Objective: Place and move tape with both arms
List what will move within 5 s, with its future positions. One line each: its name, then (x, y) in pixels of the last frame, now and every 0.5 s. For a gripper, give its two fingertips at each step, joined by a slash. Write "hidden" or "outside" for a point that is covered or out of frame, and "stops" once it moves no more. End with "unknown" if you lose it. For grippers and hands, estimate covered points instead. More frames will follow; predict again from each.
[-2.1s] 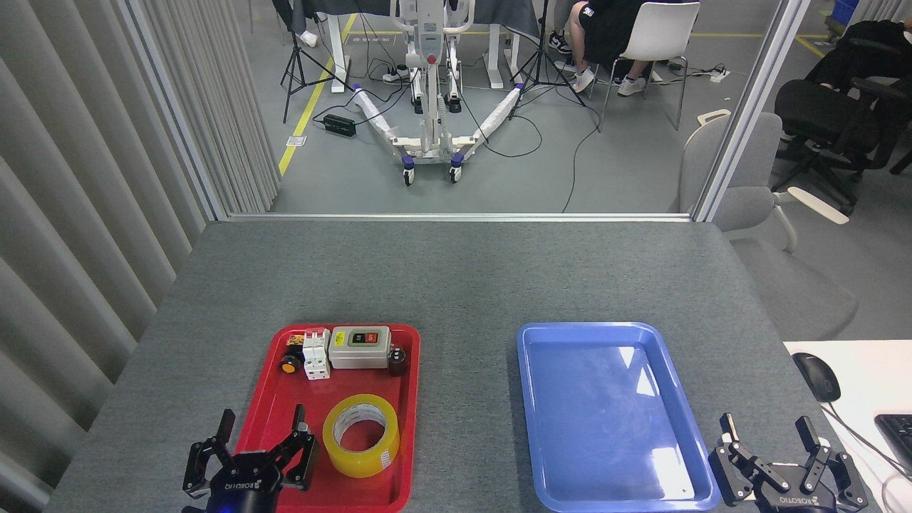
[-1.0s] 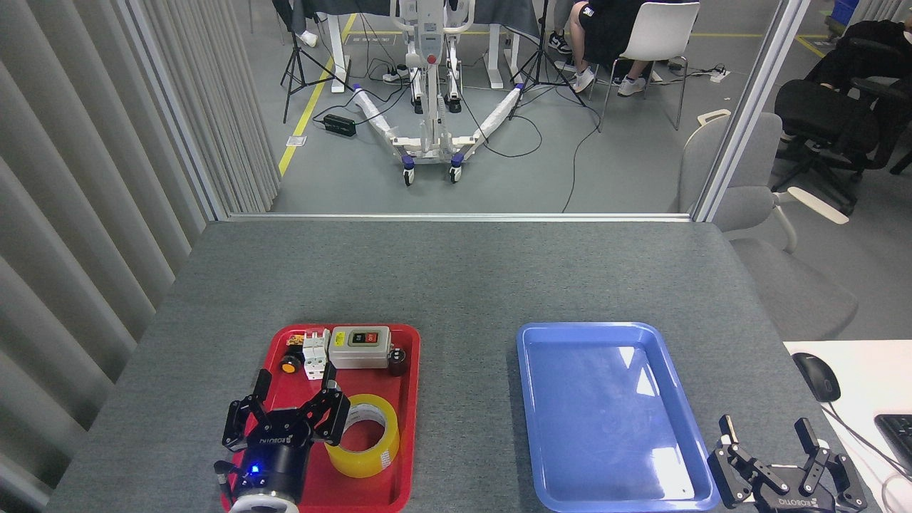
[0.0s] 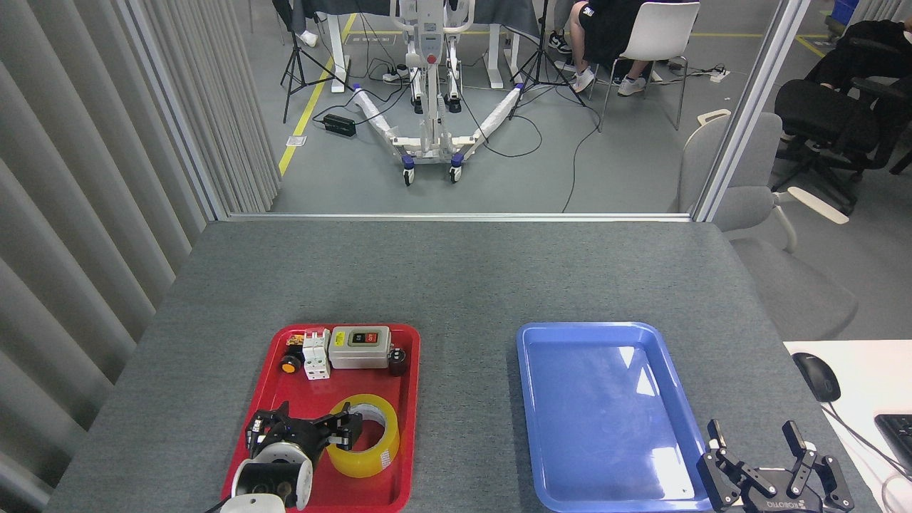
yellow tape roll: (361, 435) (361, 435) (357, 436) (355, 436) (355, 436) (355, 436) (358, 435) (370, 424) (394, 402) (455, 479) (474, 497)
robot's left gripper: (288, 405)/(344, 405) (295, 406)/(350, 409) (280, 418)/(335, 422) (288, 419)/(343, 424) (301, 429)/(355, 435) (303, 426)/(346, 432) (326, 428)/(326, 428) (344, 421)/(344, 421) (382, 394)/(382, 394) (456, 484)/(456, 484) (479, 502)/(479, 502)
robot's right gripper: (785, 421)/(715, 420) (783, 421)/(713, 420) (783, 421)/(713, 421) (783, 422)/(713, 421) (783, 423)/(713, 422) (783, 423)/(713, 422) (778, 422)/(708, 421) (774, 420)/(704, 420) (764, 419)/(696, 421) (737, 399)/(674, 414) (649, 434)/(617, 490)

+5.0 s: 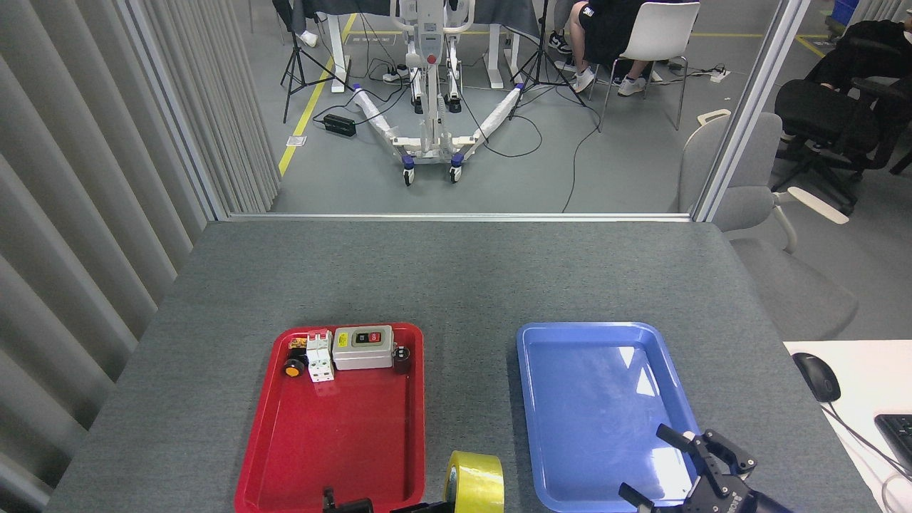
yellow tape roll: (475, 496) (471, 503) (466, 501) (462, 500) (456, 499) (452, 499) (444, 502) (443, 498) (440, 497) (449, 495) (568, 406)
robot's left gripper: (479, 501)/(479, 501) (477, 508)/(477, 508) (470, 507)/(470, 507) (467, 505)/(467, 505) (464, 504)/(464, 504) (460, 503)/(460, 503) (450, 509)/(452, 509) (428, 505)/outside (416, 497)/(425, 510) (318, 414)/(342, 419) (275, 398)/(338, 391)
robot's right gripper: (659, 428)/(624, 482) (555, 456)/outside (497, 446)/(473, 508) (469, 434)/(449, 481) (453, 449)/(441, 479) (444, 454)/(436, 477) (443, 458)/(435, 482) (444, 451)/(436, 473) (440, 459)/(437, 468) (438, 470)/(436, 477) (588, 372)/(586, 373)

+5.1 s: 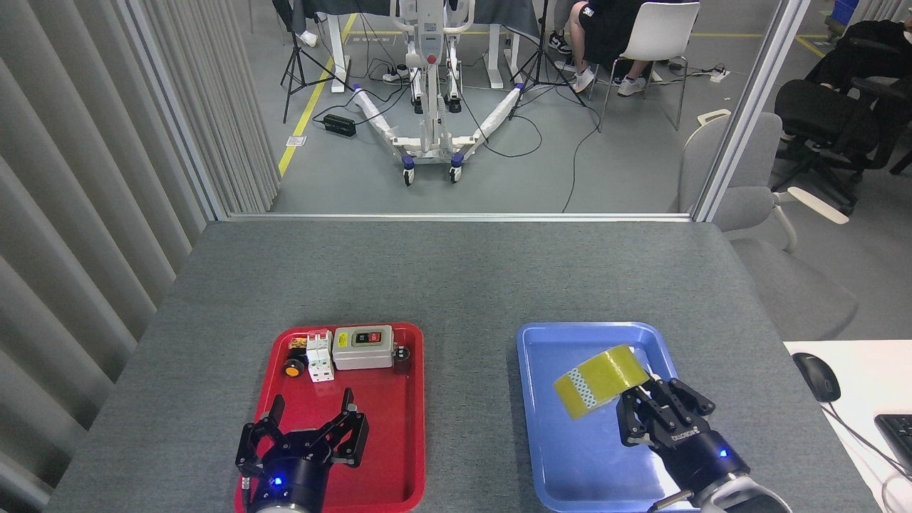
yellow tape roll: (601, 380) (632, 399) (632, 399) (624, 392) (615, 390) (606, 400) stops
robot's left gripper: (280, 396)/(343, 389) (278, 387)/(342, 387) (274, 398)/(337, 396) (260, 400)/(323, 397) stops
robot's right gripper: (623, 365)/(620, 366) (669, 400)/(667, 400) (659, 405)/(656, 405) (655, 402)/(644, 399) (649, 399)/(630, 394) (644, 400)/(624, 395) (672, 380)/(621, 371) (716, 333)/(651, 339) (735, 395)/(666, 398) (749, 410)/(679, 410) (756, 418)/(686, 418)

